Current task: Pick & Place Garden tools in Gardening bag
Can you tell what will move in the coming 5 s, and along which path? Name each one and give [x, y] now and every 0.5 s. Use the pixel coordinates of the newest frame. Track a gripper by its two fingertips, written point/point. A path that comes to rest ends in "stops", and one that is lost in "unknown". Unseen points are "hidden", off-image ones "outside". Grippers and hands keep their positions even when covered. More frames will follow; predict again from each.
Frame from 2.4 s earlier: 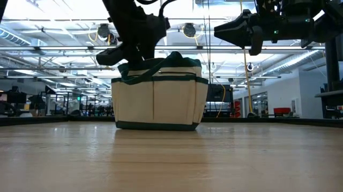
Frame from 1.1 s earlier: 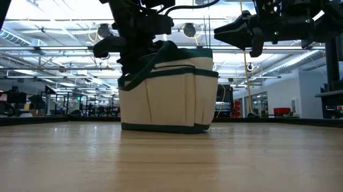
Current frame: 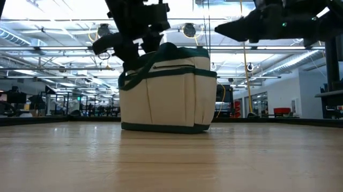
robot's left gripper: [159, 69]/[146, 77] [155, 36]/[148, 40] [144, 29]/[140, 29] [144, 32]/[141, 31] [146, 32]/[141, 31] [147, 32]/[142, 30] [148, 31]/[144, 30] [148, 32]/[144, 29] [148, 32]/[144, 29] [149, 31]/[146, 28] [149, 31]/[147, 28]
robot's right gripper: [218, 27]/[215, 29] [222, 23]/[220, 29] [216, 19]/[213, 25] [209, 31]/[206, 40] [221, 44]/[219, 56] [264, 58]/[264, 69] [308, 50]/[308, 67] outside outside outside outside

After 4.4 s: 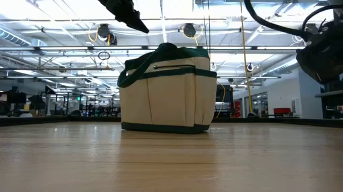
canvas gardening bag with green trim: [167, 90] [167, 90] [167, 90] [167, 90] [167, 90] [167, 90] [167, 90] [167, 90] [167, 90] [167, 90] [184, 91]
garden trowel with wooden handle: hidden hidden hidden hidden hidden hidden [246, 78] [220, 47] [190, 22] [182, 50] [192, 69]
robot's left gripper: [148, 32]/[145, 29] [149, 31]/[147, 28] [149, 31]/[147, 28] [149, 31]/[147, 28] [149, 31]/[146, 28] [141, 38]/[137, 35] [139, 42]/[136, 38] stops
robot's right gripper: outside outside outside outside [330, 113]/[326, 116] [248, 81]/[247, 84] [218, 62]/[218, 66] [204, 24]/[205, 28] outside [173, 24]/[175, 27] [187, 46]/[190, 48]

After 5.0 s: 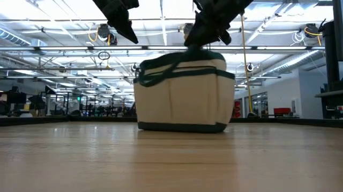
canvas gardening bag with green trim: [184, 91] [194, 93] [203, 95] [211, 97] stops
robot's left gripper: [137, 43]/[136, 40] [138, 44]/[138, 40] [139, 46]/[138, 42] [139, 46]/[138, 42] [139, 46]/[138, 42] [136, 54]/[135, 50] [135, 54]/[135, 50] [135, 54]/[135, 50] [132, 56]/[134, 54] [141, 69]/[141, 71] [153, 90]/[153, 94]
robot's right gripper: [187, 46]/[190, 48] [191, 68]/[193, 68] [189, 82]/[190, 81] [186, 91]/[187, 89] [184, 99]/[185, 98] [183, 92]/[185, 92] [186, 66]/[187, 68] [193, 45]/[193, 48] [201, 50]/[201, 50] [201, 51]/[201, 51] [203, 53]/[203, 52]

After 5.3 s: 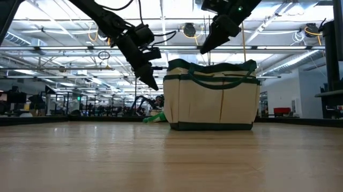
green spray bottle: [170, 115] [170, 115] [170, 115] [170, 114] [169, 113] [167, 103] [174, 82] [180, 62] [192, 47] [206, 28] [218, 23]
robot's left gripper: [157, 88]/[158, 90] [163, 96]/[163, 98] [164, 107]/[164, 110] [165, 115]/[164, 117] [163, 116]/[162, 118] [159, 106]/[159, 107] [160, 83]/[160, 84] [168, 65]/[168, 66] [180, 55]/[180, 55] [190, 43]/[191, 42] [201, 30]/[202, 27]
robot's right gripper: [203, 53]/[203, 51] [202, 52]/[202, 51] [203, 56]/[203, 54] [202, 60]/[202, 58] [201, 59]/[202, 57] [201, 59]/[202, 57] [202, 60]/[203, 59] [209, 66]/[211, 64] [220, 55]/[220, 55] [246, 49]/[247, 52] [249, 47]/[248, 50]

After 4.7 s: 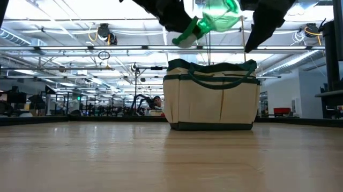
canvas gardening bag with green trim: [211, 97] [211, 97] [211, 97] [205, 97] [200, 96] [196, 96] [192, 96] [188, 97] [186, 97] [183, 97] [182, 97]
green spray bottle: [212, 19] [223, 26] [218, 49] [211, 62] [207, 68] [204, 73] [201, 74] [197, 72] hidden hidden hidden
robot's left gripper: [197, 34]/[198, 31] [206, 34]/[208, 31] [200, 62]/[201, 61] [189, 72]/[190, 73] [185, 79]/[185, 80] [178, 86]/[177, 87] [177, 87]/[175, 89] [179, 79]/[177, 81] [178, 75]/[176, 77] [191, 60]/[191, 60] [195, 64]/[196, 64]
robot's right gripper: [247, 48]/[247, 51] [251, 47]/[250, 51] [258, 51]/[258, 54] [258, 51]/[258, 54] [258, 51]/[258, 54] [255, 49]/[256, 53] [242, 47]/[242, 51] [213, 44]/[213, 47] [208, 59]/[208, 59] [209, 66]/[209, 66] [211, 62]/[210, 62]

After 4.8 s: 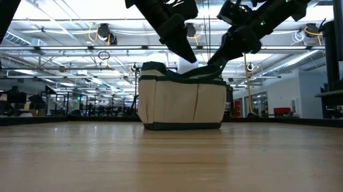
robot's left gripper: [194, 60]/[195, 60] [199, 70]/[200, 70] [199, 70]/[200, 70] [193, 74]/[193, 74] [178, 84]/[178, 84] [174, 85]/[173, 85] [171, 75]/[170, 71] [170, 87]/[169, 84] [171, 88]/[170, 85] [170, 78]/[169, 76] [175, 92]/[174, 90]
robot's right gripper: [209, 64]/[209, 64] [219, 74]/[215, 73] [215, 73]/[212, 70] [215, 75]/[213, 74] [215, 71]/[215, 71] [210, 55]/[210, 55] [218, 63]/[218, 63] stops

